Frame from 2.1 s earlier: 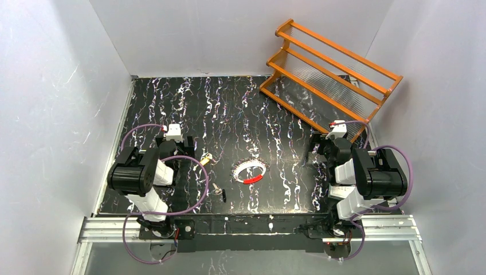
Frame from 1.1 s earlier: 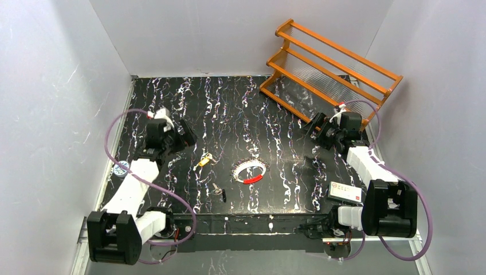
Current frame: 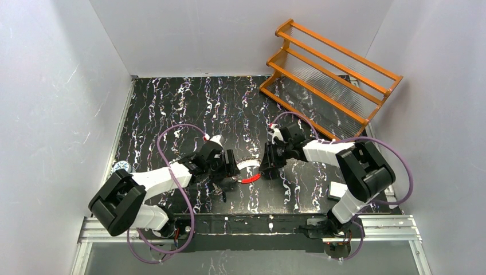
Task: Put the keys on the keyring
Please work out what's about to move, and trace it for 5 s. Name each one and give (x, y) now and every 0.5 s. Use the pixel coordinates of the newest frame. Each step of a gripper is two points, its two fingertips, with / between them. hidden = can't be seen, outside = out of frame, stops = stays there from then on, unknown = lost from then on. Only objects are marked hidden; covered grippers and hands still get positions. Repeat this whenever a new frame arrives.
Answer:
robot's right gripper: (259, 169)/(264, 169) (257, 164)/(265, 163) (260, 170)/(264, 170) (255, 158)/(261, 158) (258, 167)/(263, 167) (256, 166)/(263, 166) (261, 157)/(267, 159) (257, 156)/(260, 157) (256, 158)/(257, 158) (256, 160)/(256, 160) (258, 156)/(261, 155)

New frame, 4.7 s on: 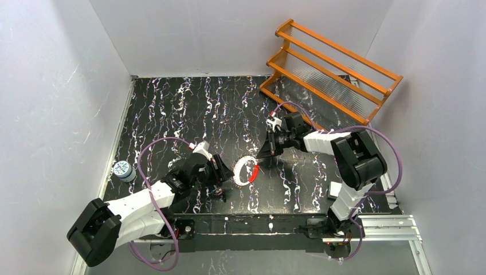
large metal keyring with red grip: (246, 171) (246, 171) (246, 171) (246, 171) (246, 172) (248, 174) (248, 174) (248, 174) (241, 169) (239, 169) (236, 170)
robot's left gripper: (224, 177)/(234, 173) (223, 177)/(233, 173) (222, 180)/(231, 176) (222, 180)/(231, 177) (226, 181)/(233, 178) (230, 180)/(236, 177) (231, 178)/(234, 177) (234, 169)/(234, 169) (219, 160)/(228, 159) (215, 173)/(226, 170) (215, 178)/(224, 174)
robot's right gripper: (257, 156)/(257, 156) (256, 157)/(261, 156) (253, 156)/(259, 154) (251, 157)/(254, 156) (256, 157)/(256, 157) (258, 160)/(264, 159) (260, 164)/(265, 164) (259, 182)/(261, 182) (257, 171)/(262, 171) (256, 162)/(260, 163) (249, 187)/(252, 187)

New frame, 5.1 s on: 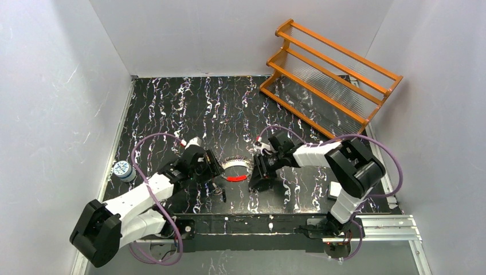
large metal keyring with red grip: (236, 170) (235, 171) (233, 173) (234, 175) (234, 177) (233, 179) stops
robot's left gripper: (214, 175)/(223, 170) (218, 177)/(225, 172) (225, 171)/(229, 168) (221, 166)/(227, 162) (217, 176)/(222, 172) (219, 173)/(224, 170) (218, 171)/(223, 168) (220, 175)/(224, 172) (218, 173)/(223, 171) (217, 171)/(223, 168) (218, 168)/(223, 165)
robot's right gripper: (249, 185)/(253, 186) (248, 162)/(255, 163) (246, 185)/(248, 185) (249, 167)/(255, 169) (248, 171)/(253, 172) (243, 175)/(250, 176) (246, 179)/(254, 178) (244, 174)/(251, 171) (241, 170)/(243, 170) (244, 176)/(247, 176) (244, 169)/(249, 170)

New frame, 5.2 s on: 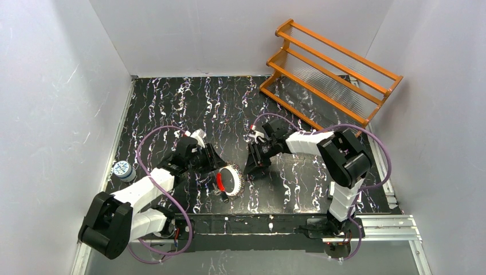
robot's left gripper: (221, 166)/(226, 164) (224, 165)/(229, 163) (226, 168)/(230, 167) (233, 171)/(237, 170) (236, 167)/(241, 168) (241, 169)/(243, 170) (237, 155)/(241, 155) (224, 164)/(229, 162) (224, 161)/(229, 159) (221, 164)/(225, 162) (214, 167)/(219, 166)
robot's right gripper: (244, 173)/(248, 174) (239, 169)/(243, 170) (240, 168)/(245, 169) (245, 167)/(250, 169) (249, 167)/(254, 169) (249, 167)/(254, 169) (248, 166)/(252, 167) (240, 164)/(244, 166) (236, 170)/(238, 170) (242, 175)/(243, 175) (236, 163)/(239, 162)

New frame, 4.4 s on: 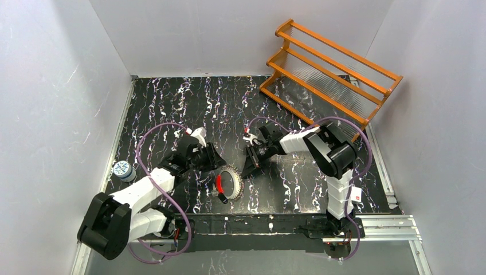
robot's left gripper: (221, 164)/(226, 162) (215, 167)/(220, 165) (200, 165)/(205, 163) (199, 168)/(204, 166) (199, 168)/(204, 165) (199, 167)/(204, 165) (208, 167)/(213, 165) (222, 166)/(226, 164) (226, 169)/(230, 167) (227, 170)/(231, 169) (223, 168)/(228, 167)
robot's right gripper: (242, 175)/(242, 175) (237, 165)/(241, 164) (222, 163)/(225, 161) (221, 169)/(224, 167) (223, 168)/(223, 168) (222, 169)/(226, 166) (234, 164)/(238, 162) (240, 174)/(246, 173) (238, 173)/(241, 173) (238, 172)/(243, 172) (238, 171)/(239, 171)

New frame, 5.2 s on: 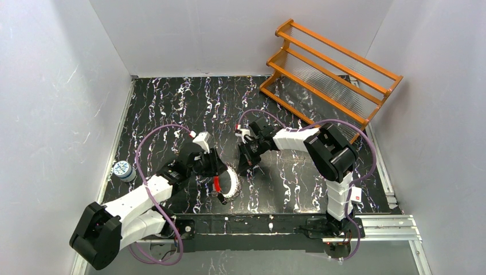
large metal keyring with red grip: (227, 182) (228, 175) (230, 166) (235, 163) (240, 170) (243, 170) stops
robot's left gripper: (222, 168)/(227, 167) (222, 167)/(227, 167) (221, 153)/(226, 155) (228, 156)/(231, 162) (234, 162)/(237, 169) (225, 160)/(231, 166) (226, 168)/(232, 171) (235, 177)/(239, 180) (240, 181)/(243, 183) stops
robot's right gripper: (238, 171)/(238, 171) (237, 165)/(237, 165) (237, 153)/(237, 153) (241, 155)/(241, 155) (243, 163)/(243, 162) (250, 155)/(263, 143) (259, 152)/(272, 149) (259, 158)/(270, 158) (258, 161)/(268, 161) (258, 162)/(267, 162) (258, 169)/(266, 169)

